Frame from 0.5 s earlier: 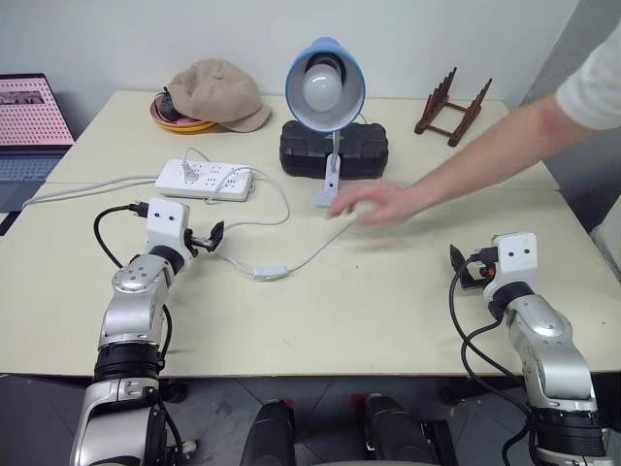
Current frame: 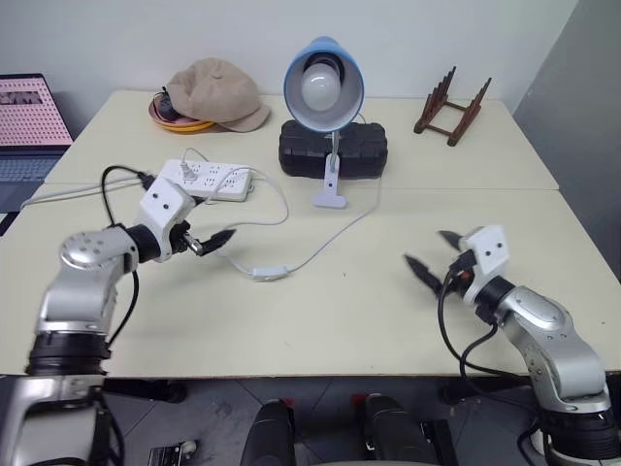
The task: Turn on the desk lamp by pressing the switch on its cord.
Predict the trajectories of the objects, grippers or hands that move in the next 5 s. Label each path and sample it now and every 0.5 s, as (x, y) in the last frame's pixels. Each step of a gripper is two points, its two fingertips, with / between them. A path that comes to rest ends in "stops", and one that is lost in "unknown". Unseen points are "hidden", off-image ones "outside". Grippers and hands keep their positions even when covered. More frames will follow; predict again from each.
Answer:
white inline cord switch: (271, 273) (271, 273) (271, 273) (280, 266) (319, 242) (336, 242) (340, 243) (343, 242) (344, 243) (346, 254) (323, 246)
left gripper: (236, 230)/(205, 198) (246, 250)/(227, 224) (256, 269)/(250, 250) (272, 274)/(269, 263) (315, 256)/(312, 251) (335, 259)/(330, 255) (338, 261)/(334, 257) (340, 261)/(336, 257) (341, 262)/(337, 258) (344, 276)/(341, 272) (320, 261)/(316, 255)
right gripper: (405, 255)/(438, 231) (385, 281)/(414, 251) (366, 306)/(390, 271) (352, 312)/(372, 279) (345, 269)/(356, 261) (337, 240)/(348, 247) (330, 241)/(341, 248) (330, 246)/(339, 251) (331, 247)/(339, 252) (336, 262)/(343, 266) (382, 294)/(402, 276)

